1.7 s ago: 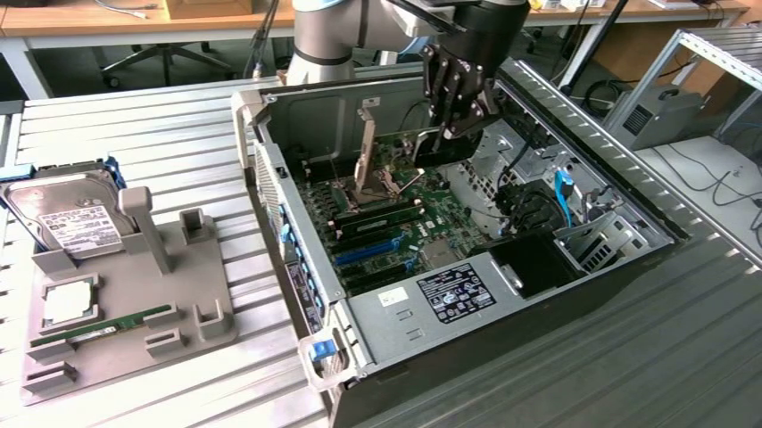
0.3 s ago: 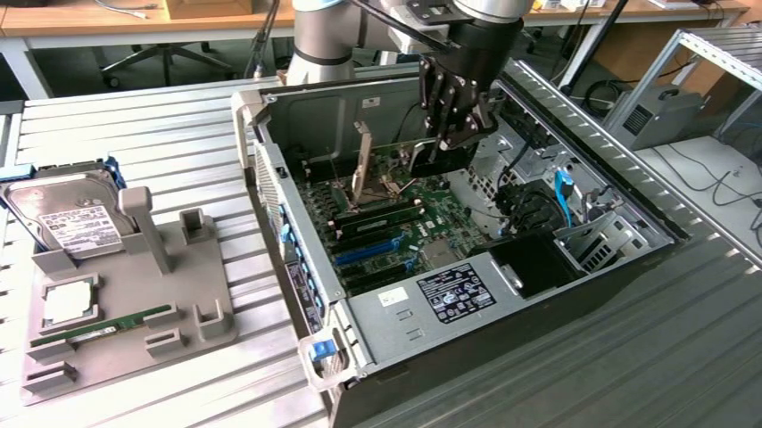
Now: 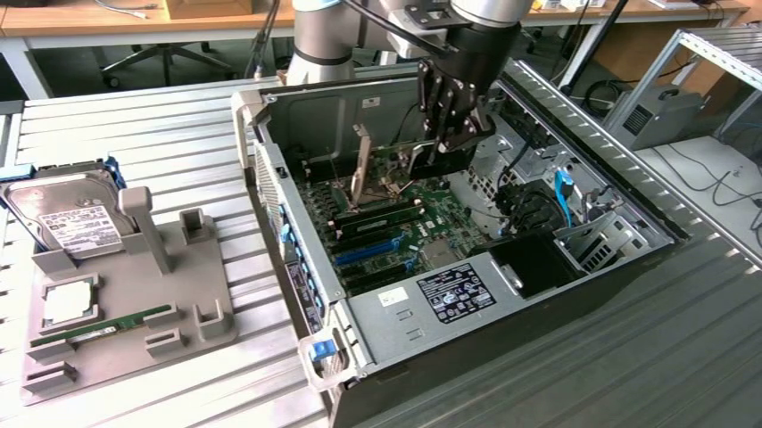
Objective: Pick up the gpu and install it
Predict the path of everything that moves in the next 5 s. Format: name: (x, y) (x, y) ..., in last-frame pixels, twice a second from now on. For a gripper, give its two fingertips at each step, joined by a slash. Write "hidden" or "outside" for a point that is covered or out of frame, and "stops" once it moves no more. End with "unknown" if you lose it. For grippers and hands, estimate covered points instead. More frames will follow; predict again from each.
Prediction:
graphics card with metal bracket: (417, 168) (416, 170) (418, 174) (421, 180) (421, 181) (420, 184) (418, 189) (416, 195) (411, 198) (403, 201) (396, 203)
gripper: (430, 148)/(436, 157) (429, 151)/(435, 161) (431, 155)/(437, 164) (434, 160)/(441, 170) (435, 160)/(441, 170) (434, 164)/(440, 174) (431, 170)/(437, 180) (429, 177)/(435, 187) (426, 178)/(432, 188) (418, 181)/(424, 191) (411, 183)/(417, 193)

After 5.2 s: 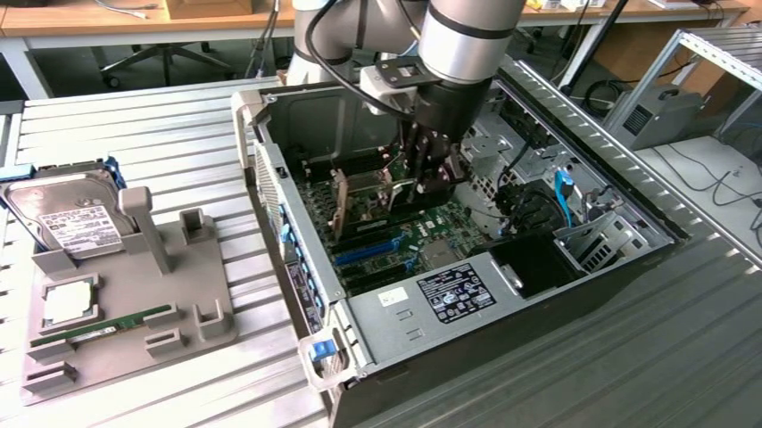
graphics card with metal bracket: (395, 206) (395, 209) (393, 214) (390, 218) (386, 223) (381, 226) (378, 229) (375, 231) stops
gripper: (410, 185)/(416, 195) (410, 188)/(416, 199) (409, 193)/(414, 203) (406, 198)/(411, 208) (402, 203)/(407, 213) (398, 206)/(403, 216) (393, 209)/(399, 220) (390, 212)/(395, 222) stops

